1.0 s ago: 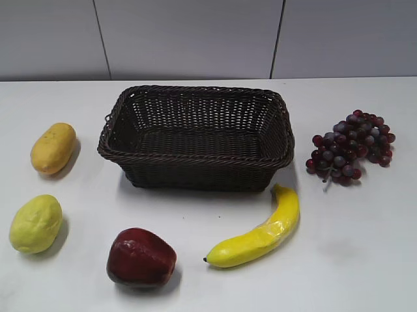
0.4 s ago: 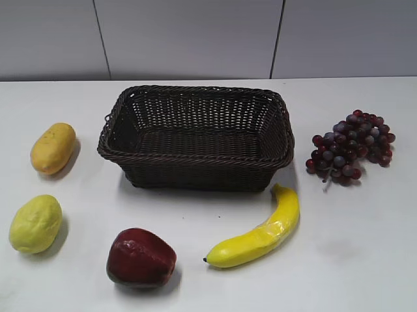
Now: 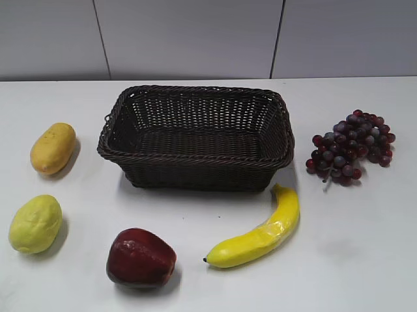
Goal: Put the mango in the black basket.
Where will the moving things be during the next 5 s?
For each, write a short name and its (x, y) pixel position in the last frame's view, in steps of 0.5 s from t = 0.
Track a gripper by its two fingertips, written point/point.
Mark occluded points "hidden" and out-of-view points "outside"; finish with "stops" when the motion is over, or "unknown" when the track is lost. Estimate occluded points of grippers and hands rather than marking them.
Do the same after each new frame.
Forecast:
orange-yellow mango: (53, 148) (53, 148) (53, 148) (53, 148) (53, 148) (52, 149) (25, 61) (80, 17) (170, 93) (182, 146) (180, 144)
robot's left gripper: outside outside outside (9, 117)/(49, 126) (29, 142)/(65, 150) (36, 147)/(65, 154) (8, 62)/(41, 70) outside/(83, 7) (161, 81)/(188, 97) (171, 119)/(199, 137) (152, 76)/(183, 99)

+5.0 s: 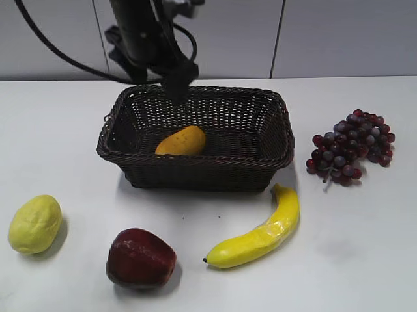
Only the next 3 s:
robot's left gripper: (152, 76)/(183, 99) outside outside outside stops

